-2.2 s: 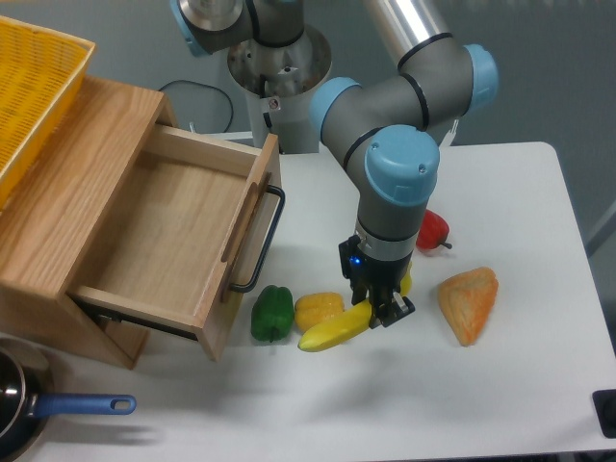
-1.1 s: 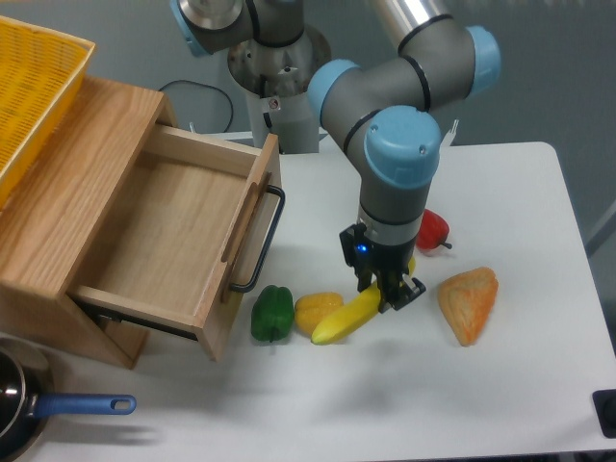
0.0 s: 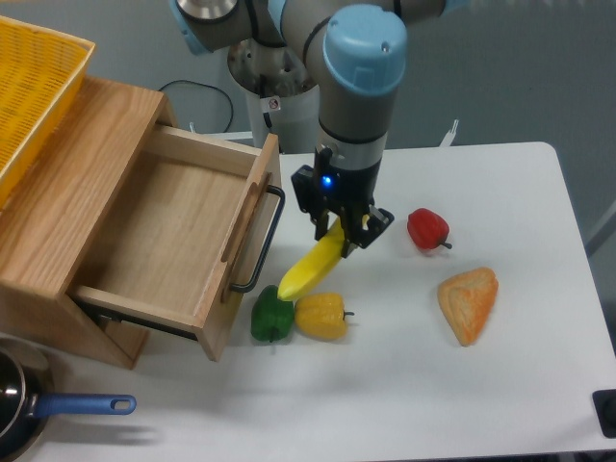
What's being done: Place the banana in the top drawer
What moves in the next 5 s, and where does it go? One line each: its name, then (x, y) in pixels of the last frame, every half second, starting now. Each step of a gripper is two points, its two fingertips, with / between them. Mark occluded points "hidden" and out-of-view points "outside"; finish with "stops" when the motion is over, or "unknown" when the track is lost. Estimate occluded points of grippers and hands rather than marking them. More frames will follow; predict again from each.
yellow banana: (328, 249) (300, 232) (260, 211) (223, 198) (202, 198) (189, 198) (186, 197) (185, 200) (179, 207) (173, 215) (172, 221)
gripper: (347, 250)/(330, 239) (315, 240)/(297, 229) (271, 220)/(253, 210) (235, 202)/(216, 191) (223, 202)/(205, 191) (199, 204)/(181, 192) (207, 199)/(190, 187) (204, 196)/(187, 185) (193, 206)/(175, 196) (191, 214)/(173, 204) (189, 222)/(171, 211)

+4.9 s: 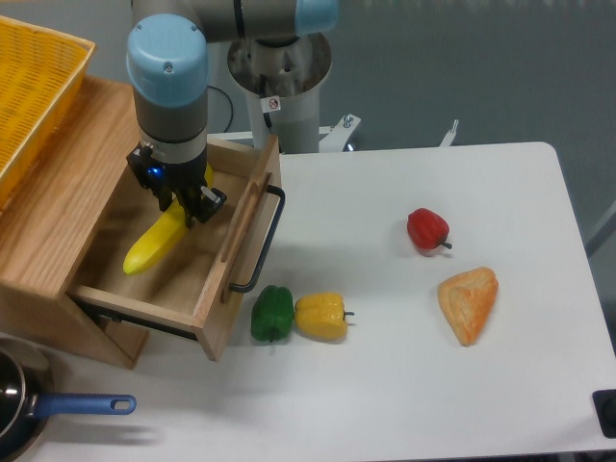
yellow banana: (172, 220) (172, 222) (171, 223) (169, 225) (164, 223) (157, 219) (150, 215) stops
gripper: (188, 221)/(170, 210) (191, 224)/(170, 211) (190, 225)/(170, 213) (187, 226)/(166, 213) (189, 227)/(163, 211) (192, 229)/(160, 209) (193, 230)/(162, 207) (210, 220)/(179, 197) (236, 202)/(209, 176) (260, 199)/(234, 172) (355, 190)/(332, 163)

